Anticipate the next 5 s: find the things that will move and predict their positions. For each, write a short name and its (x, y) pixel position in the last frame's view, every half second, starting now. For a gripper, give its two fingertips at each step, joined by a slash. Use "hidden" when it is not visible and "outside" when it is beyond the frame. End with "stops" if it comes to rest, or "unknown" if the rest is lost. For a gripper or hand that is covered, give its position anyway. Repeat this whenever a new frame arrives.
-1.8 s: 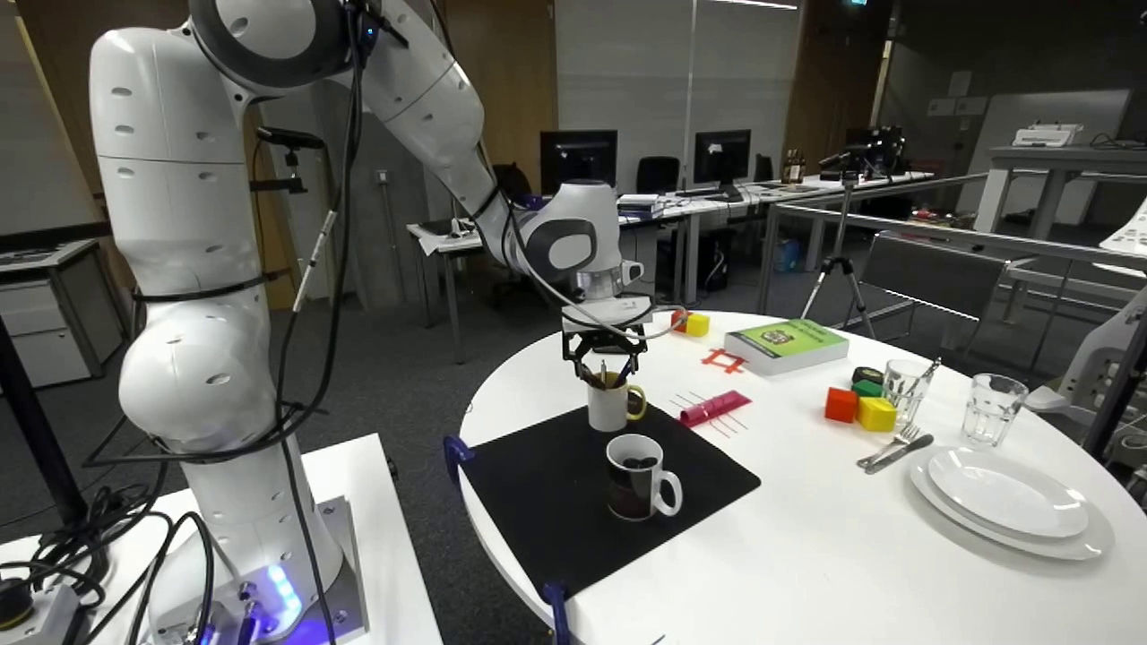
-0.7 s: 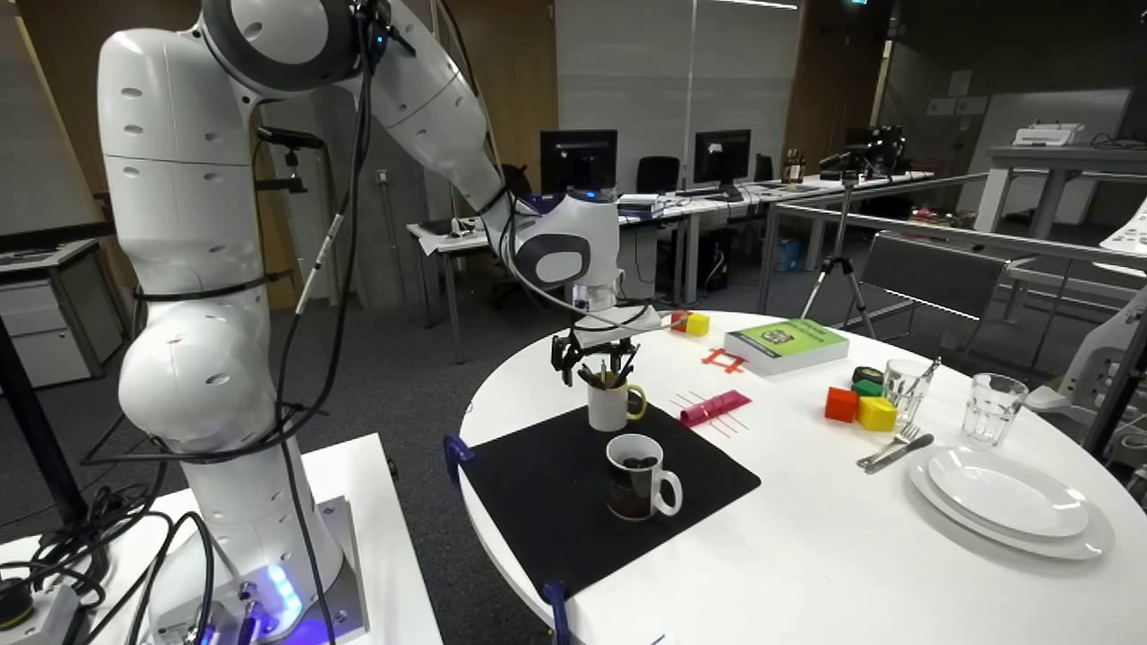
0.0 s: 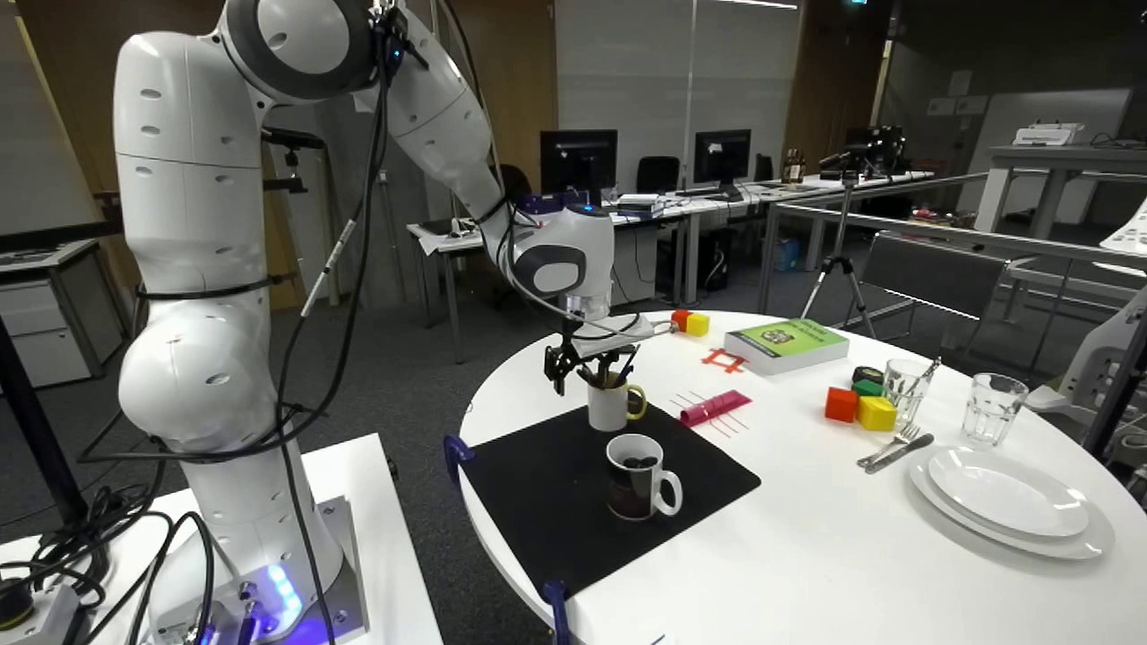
gripper: (601, 381)/(563, 394) (589, 391)/(573, 397) (585, 390)/(584, 390) (587, 388)/(586, 388) (604, 375)/(586, 383) (617, 357)/(581, 375) (625, 348)/(589, 368) (633, 354)/(600, 378) (626, 366)/(596, 389) stops

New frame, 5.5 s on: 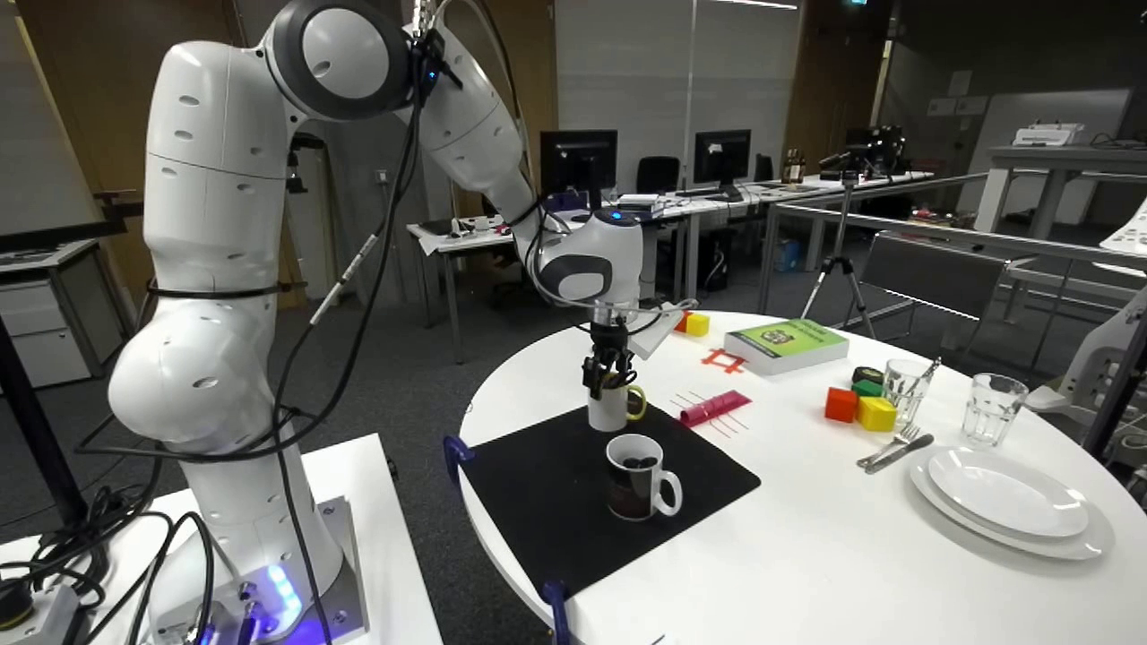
black-handled scissors: (618, 391) (618, 391) (618, 391) (618, 390) (619, 388) (624, 378) (633, 360) (646, 333) (664, 318) (685, 324) (686, 334)
gripper: (620, 372)/(598, 397) (627, 371)/(607, 398) (627, 375)/(615, 392) (625, 379)/(622, 382) (626, 375)/(624, 378) (633, 367)/(631, 370) (642, 348)/(640, 351) (653, 323)/(651, 326) (671, 308)/(668, 311) (697, 309)/(694, 312) (696, 316)/(692, 319)

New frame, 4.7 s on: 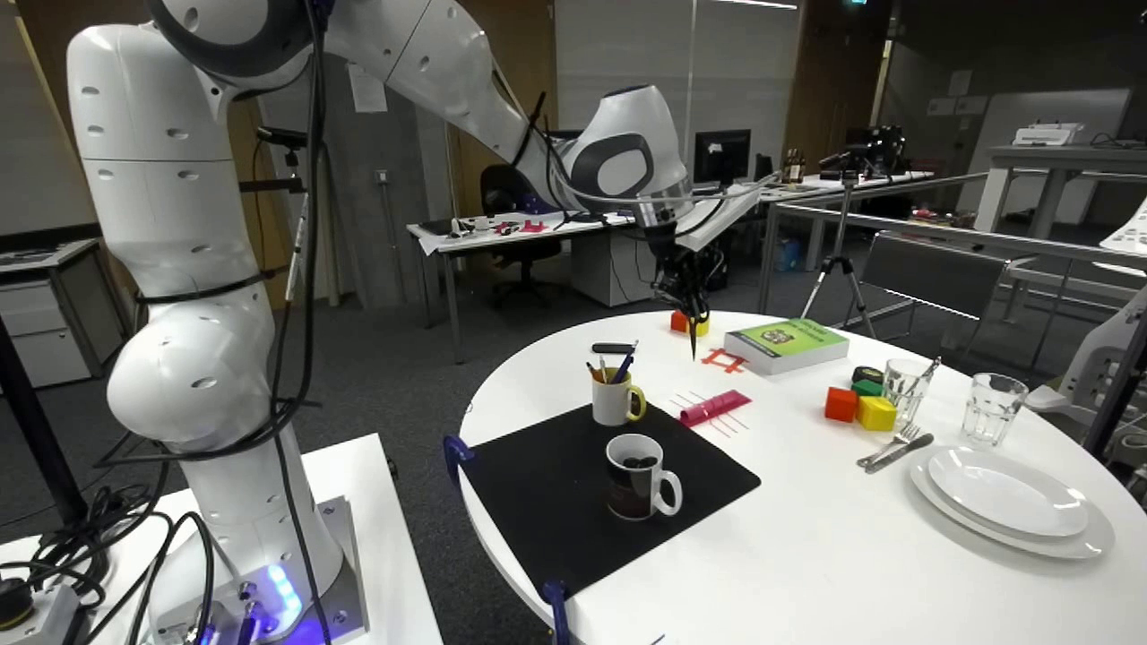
black-handled scissors: (692, 328) (683, 336) (666, 356) (645, 384) (629, 406) (629, 417) (632, 438) (636, 454) (639, 469) stops
gripper: (701, 313)/(698, 316) (693, 316)/(689, 319) (678, 334)/(673, 337) (651, 368)/(646, 370) (638, 385)/(633, 387) (638, 398)/(632, 400) (642, 417)/(637, 419) (638, 434)/(633, 436) (646, 432)/(622, 445) (657, 418)/(616, 438) (661, 396)/(620, 417)

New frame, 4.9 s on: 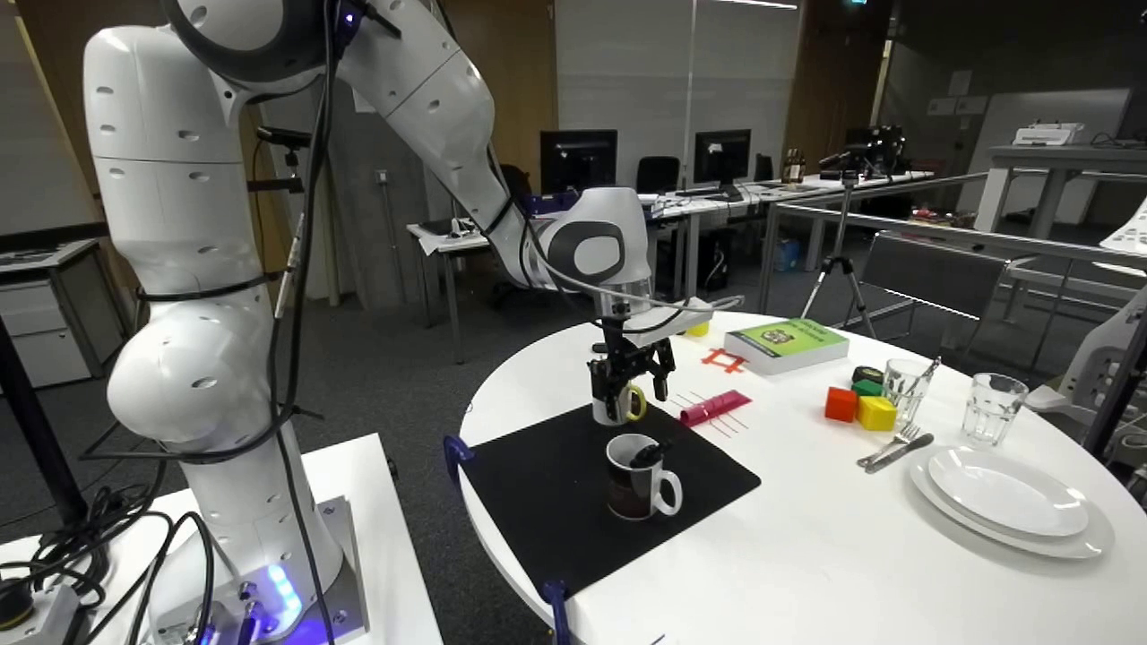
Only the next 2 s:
gripper: (661, 400)/(620, 420) (656, 363)/(618, 384) (640, 324)/(603, 346) (635, 318)/(593, 336) (641, 311)/(596, 323)

